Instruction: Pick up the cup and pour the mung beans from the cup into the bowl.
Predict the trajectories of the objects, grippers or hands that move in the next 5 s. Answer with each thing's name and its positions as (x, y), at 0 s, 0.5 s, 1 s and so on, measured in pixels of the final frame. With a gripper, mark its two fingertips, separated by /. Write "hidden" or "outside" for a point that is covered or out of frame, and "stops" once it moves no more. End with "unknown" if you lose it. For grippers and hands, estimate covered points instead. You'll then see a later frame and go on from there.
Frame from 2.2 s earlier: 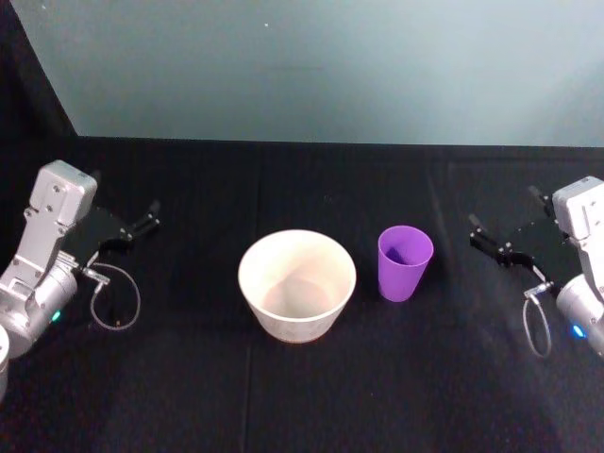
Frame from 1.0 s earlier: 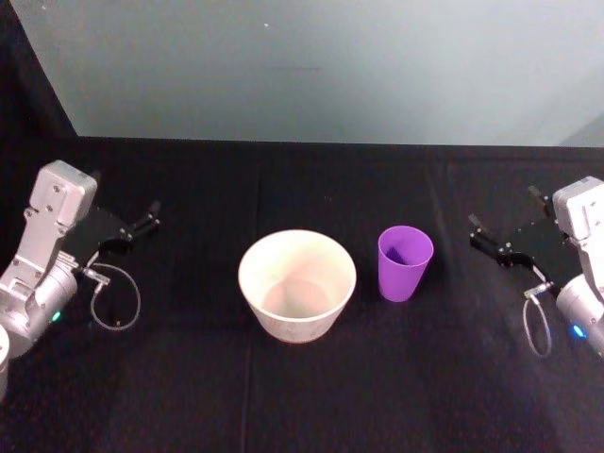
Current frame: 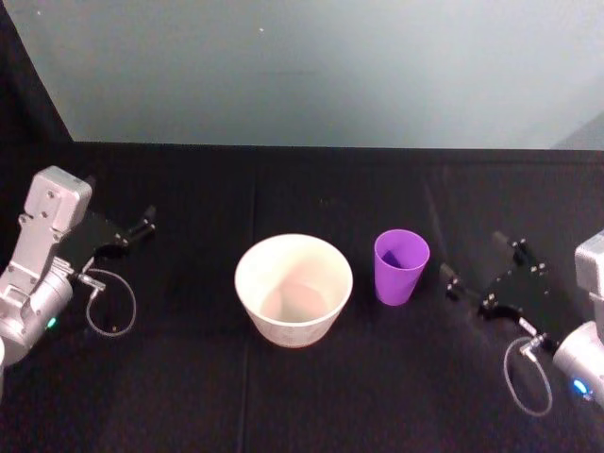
purple plastic cup: (403, 263) (403, 263) (403, 263) (403, 263) (403, 263) (404, 262) (404, 261) (437, 199) (477, 127) (501, 87) (502, 91)
robot's right gripper: (444, 290)/(493, 258) (419, 313)/(463, 279) (396, 311)/(438, 275) (378, 297)/(420, 262) (370, 287)/(411, 253) (372, 284)/(409, 254) (375, 281)/(406, 256) (408, 216)/(443, 192) (454, 118)/(494, 98) (466, 97)/(509, 76) (465, 99)/(507, 79)

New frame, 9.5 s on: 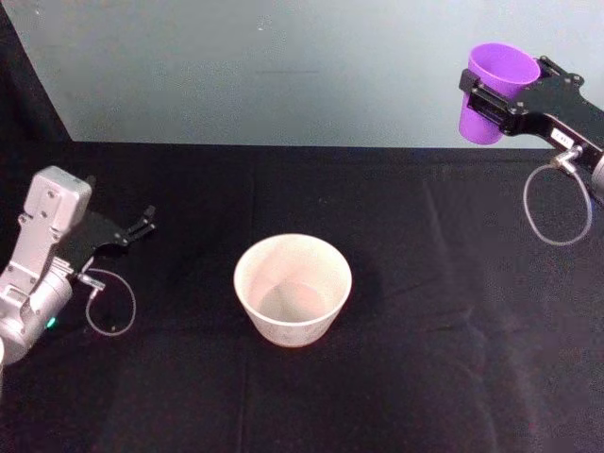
purple plastic cup: (495, 92) (496, 89) (496, 87) (491, 89) (463, 87) (431, 95) (407, 122) (386, 153) (365, 178) (362, 192) (358, 202)
green mung beans: hidden hidden hidden hidden hidden hidden hidden (394, 169) (380, 181) (371, 196) (360, 209)
robot's right gripper: (464, 100)/(506, 80) (464, 100)/(506, 80) (464, 100)/(506, 80) (462, 101)/(504, 80) (430, 98)/(470, 77) (399, 108)/(437, 82) (371, 153)/(404, 119) (357, 193)/(381, 150) (343, 221)/(356, 176) (337, 238)/(342, 195) (333, 249)/(332, 209)

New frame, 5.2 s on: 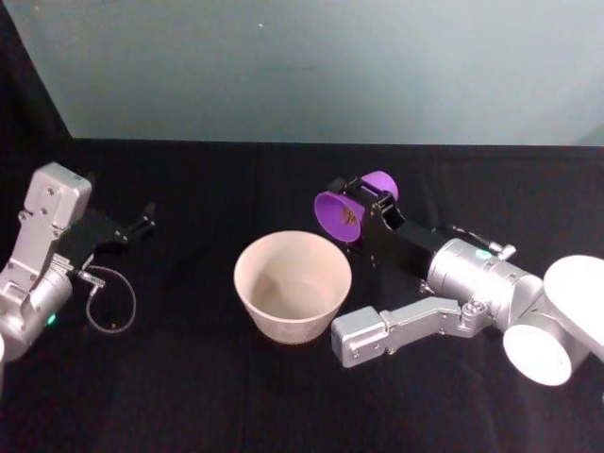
purple plastic cup: (355, 206) (353, 210) (351, 211) (349, 211) (348, 210) (346, 208) (346, 203) (346, 199) (347, 197) (358, 185) (370, 173)
green mung beans: (354, 214) (350, 222) (345, 226) (339, 230) (326, 251) (299, 291) (295, 294) stops
robot's right gripper: (332, 252)/(329, 214) (332, 255)/(326, 219) (329, 256)/(322, 221) (329, 255)/(320, 223) (328, 255)/(318, 224) (327, 254)/(314, 225) (329, 249)/(314, 224) (328, 247)/(313, 224) (329, 245)/(314, 223) (336, 229)/(328, 200) (344, 211)/(352, 171)

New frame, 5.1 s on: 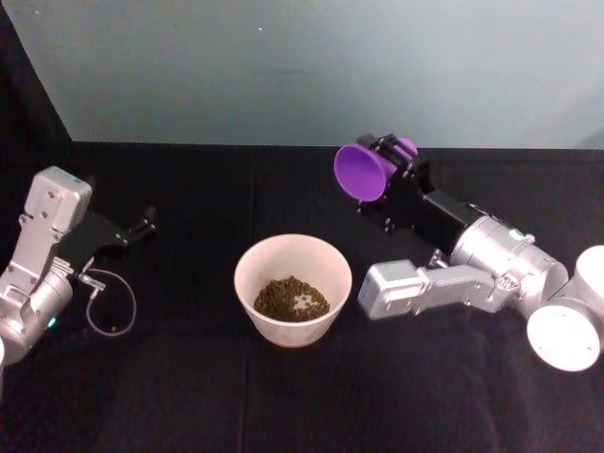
purple plastic cup: (372, 170) (402, 137) (410, 141) (419, 145) (425, 148) (423, 155) (417, 187) (413, 214) (411, 230) (407, 242) (407, 247)
robot's right gripper: (347, 205)/(360, 163) (373, 171)/(405, 131) (387, 169)/(423, 140) (394, 163)/(429, 142) (393, 163)/(428, 142) (392, 168)/(426, 146) (392, 210)/(424, 185) (386, 234)/(418, 209) (384, 251)/(414, 227) (382, 259)/(410, 234) (381, 263)/(410, 237)

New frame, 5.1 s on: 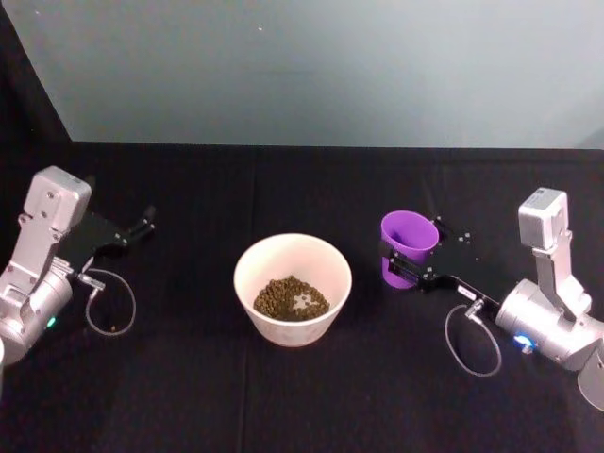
robot's right gripper: (382, 266)/(411, 239) (385, 273)/(414, 246) (385, 272)/(415, 245) (381, 277)/(420, 242) (389, 260)/(431, 224) (448, 201)/(506, 181) (491, 191)/(554, 183) (486, 196)/(549, 186) stops

